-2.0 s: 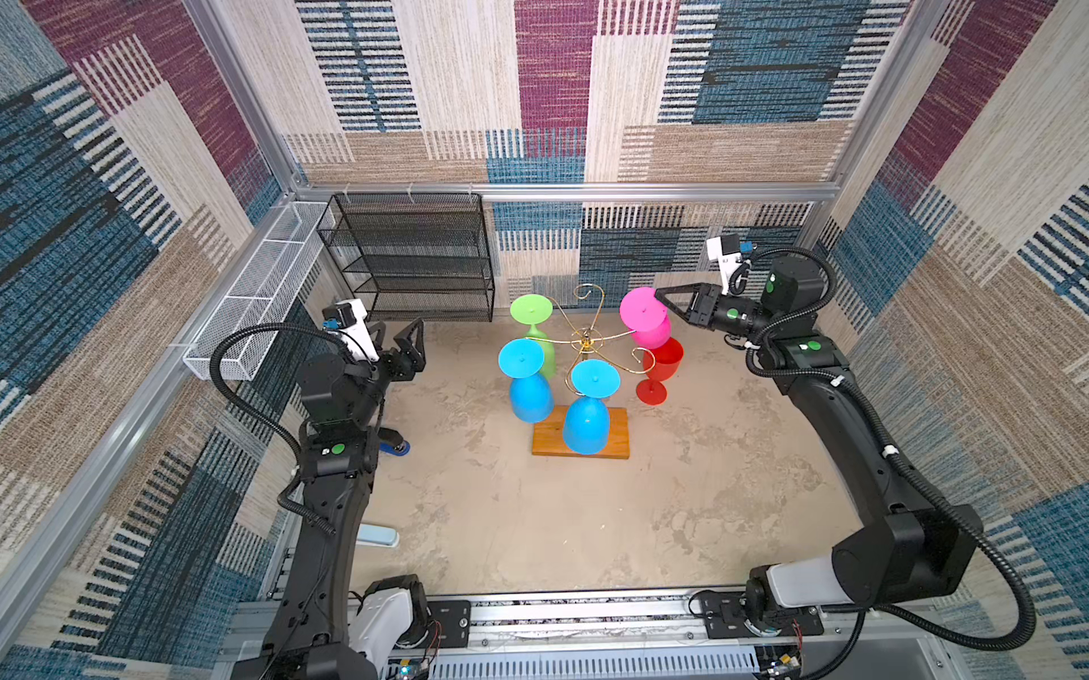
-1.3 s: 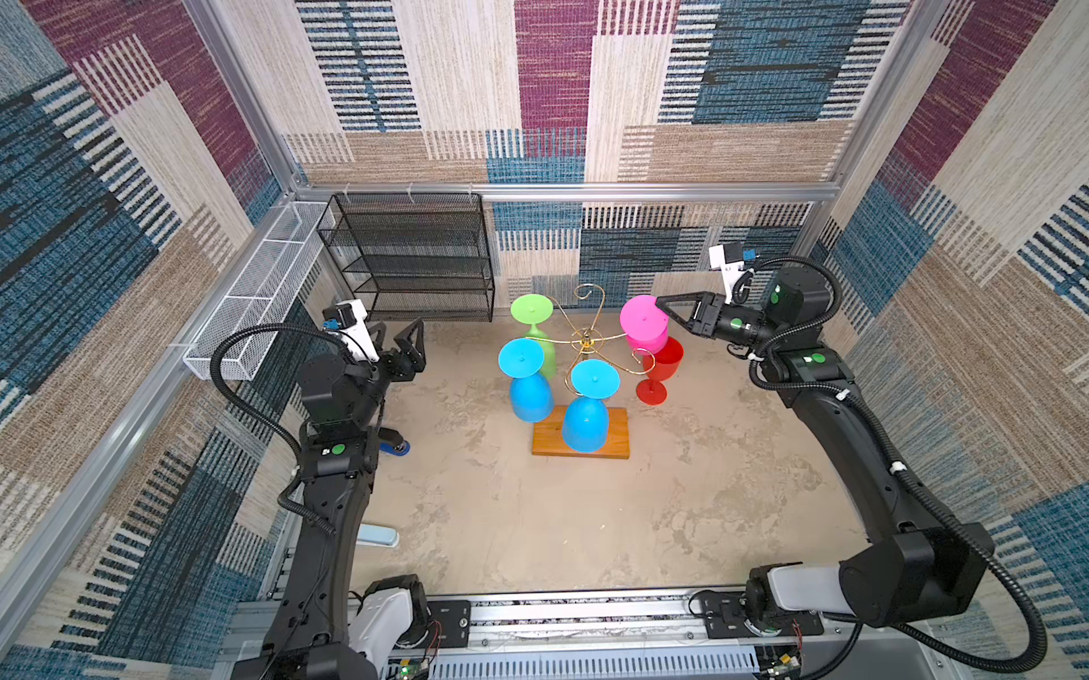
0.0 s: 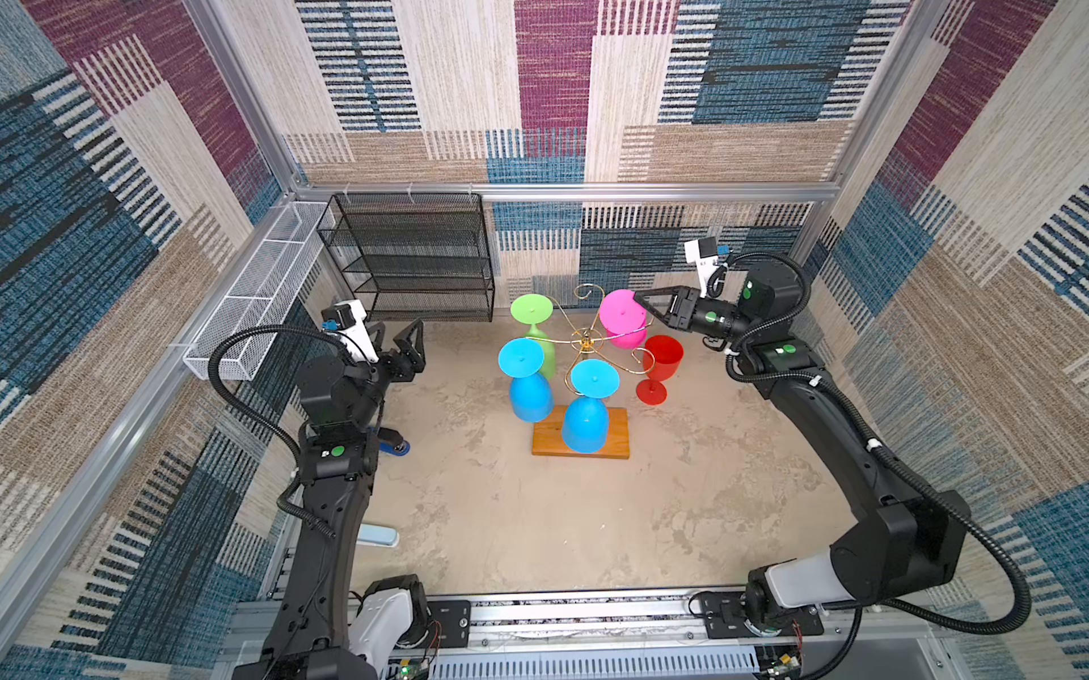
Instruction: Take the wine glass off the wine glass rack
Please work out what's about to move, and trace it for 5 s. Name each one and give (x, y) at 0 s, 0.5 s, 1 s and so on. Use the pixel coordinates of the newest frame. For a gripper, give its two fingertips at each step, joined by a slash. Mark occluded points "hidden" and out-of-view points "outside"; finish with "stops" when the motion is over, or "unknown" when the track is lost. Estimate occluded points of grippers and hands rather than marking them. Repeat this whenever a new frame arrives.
pink wine glass: (624, 320) (637, 289) (649, 259) (644, 251) (633, 247) (614, 256) (607, 255) (580, 240) (572, 238) (567, 235) (563, 233)
left gripper: (420, 320)/(381, 323) (440, 296)/(411, 294) (461, 273)/(440, 264) (520, 272)/(506, 261) (589, 276)/(582, 265) (605, 276)/(600, 267) (604, 269)/(599, 262) (572, 243)/(567, 236) (563, 235)/(558, 228) (554, 229)/(549, 222) (545, 223)/(540, 216)
right gripper: (635, 292)/(633, 297) (647, 265)/(645, 270) (659, 237)/(658, 242) (657, 234)/(655, 239) (651, 237)/(649, 242) (632, 246)/(631, 253) (624, 245)/(623, 252) (674, 253)/(645, 287) (645, 245)/(602, 292) (618, 232)/(578, 279) (591, 219)/(554, 265)

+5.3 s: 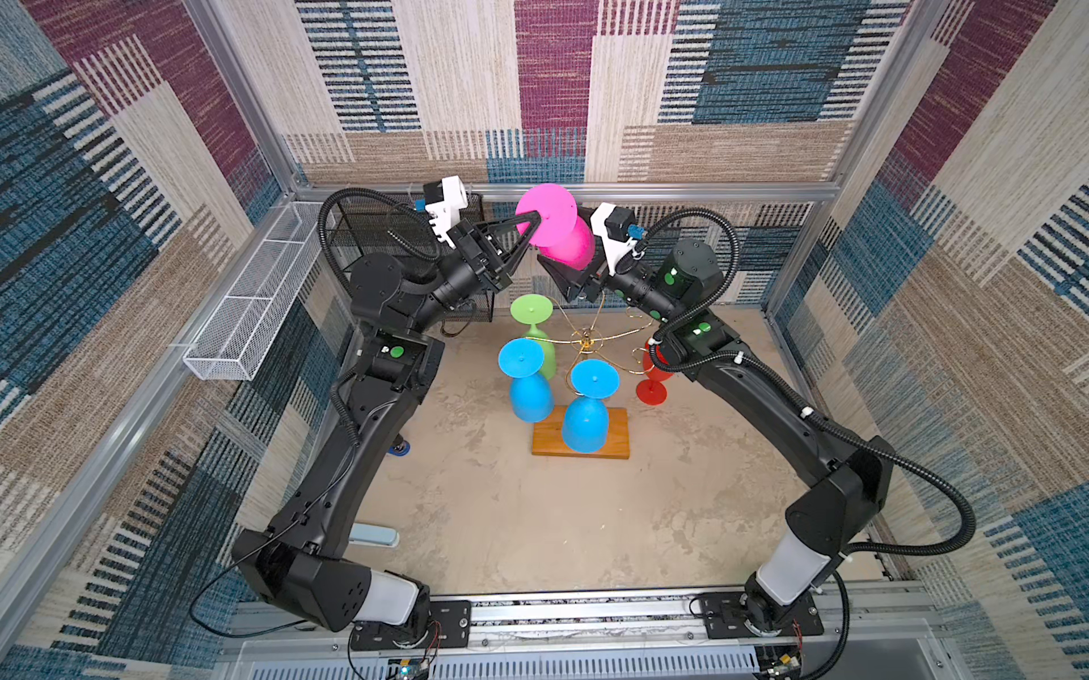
pink wine glass: (560, 231) (580, 231) (600, 230) (612, 236) (602, 253) (590, 270) (584, 280) (585, 276) (577, 270) (564, 262) (561, 261)
left gripper: (539, 219)/(534, 212) (540, 220)/(533, 213) (541, 221)/(532, 214) (548, 229)/(527, 213) (557, 239)/(531, 218) (561, 246)/(541, 225) (559, 244)/(550, 233) (553, 240)/(547, 233) (528, 237)/(523, 232) (507, 239)/(502, 234) (504, 241)/(499, 236)
right gripper: (575, 211)/(539, 257) (593, 223)/(558, 255) (612, 236)/(577, 254) (624, 249)/(591, 260) (616, 264)/(584, 277) (605, 280)/(574, 293) (598, 288)/(567, 303) (599, 289)/(568, 303) (644, 274)/(604, 307) (667, 273)/(632, 304) (641, 270)/(620, 289)

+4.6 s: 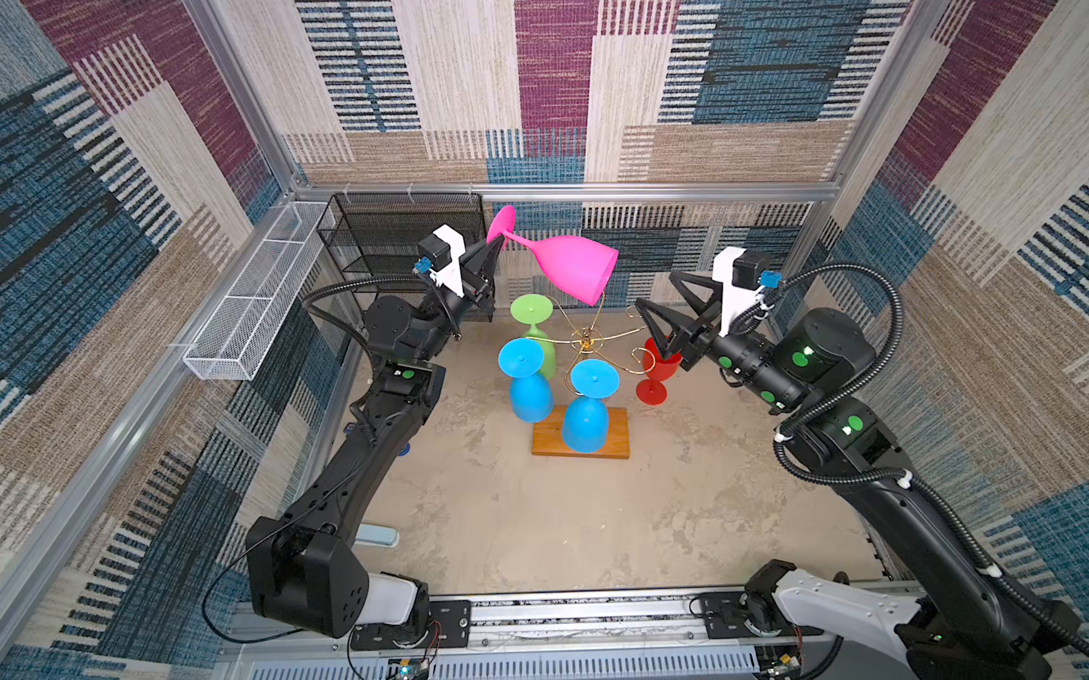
pink wine glass: (561, 260) (560, 261) (561, 263) (563, 266) (599, 236) (643, 259) (687, 297) (704, 329) (701, 351) stops
left gripper: (504, 240)/(499, 235) (504, 242)/(499, 237) (505, 244)/(500, 239) (507, 248)/(502, 242) (504, 252)/(477, 239) (473, 274)/(439, 265) (435, 299)/(398, 298) (418, 311)/(380, 312) stops
right gripper: (670, 274)/(636, 303) (634, 269)/(616, 286) (609, 266)/(601, 273) (609, 262)/(600, 272) (639, 235)/(632, 242) (673, 255)/(666, 262) (706, 289)/(700, 297) (719, 315)/(712, 323) (716, 333)/(709, 341) (715, 336)/(708, 342) (717, 326)/(709, 334)

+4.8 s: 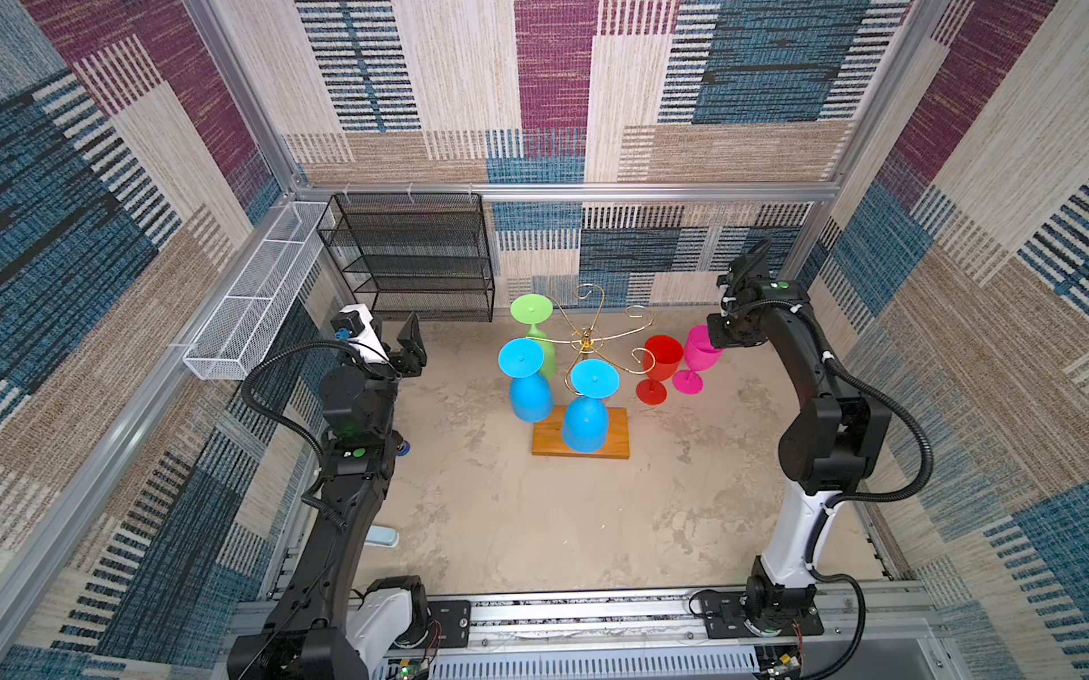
right gripper: (718, 326)/(710, 335) (714, 326)/(707, 333) (710, 325)/(705, 330) (684, 353)/(679, 358) (652, 387)/(647, 394) (634, 396)/(629, 403) (624, 388)/(619, 394) (615, 379)/(609, 386) stops

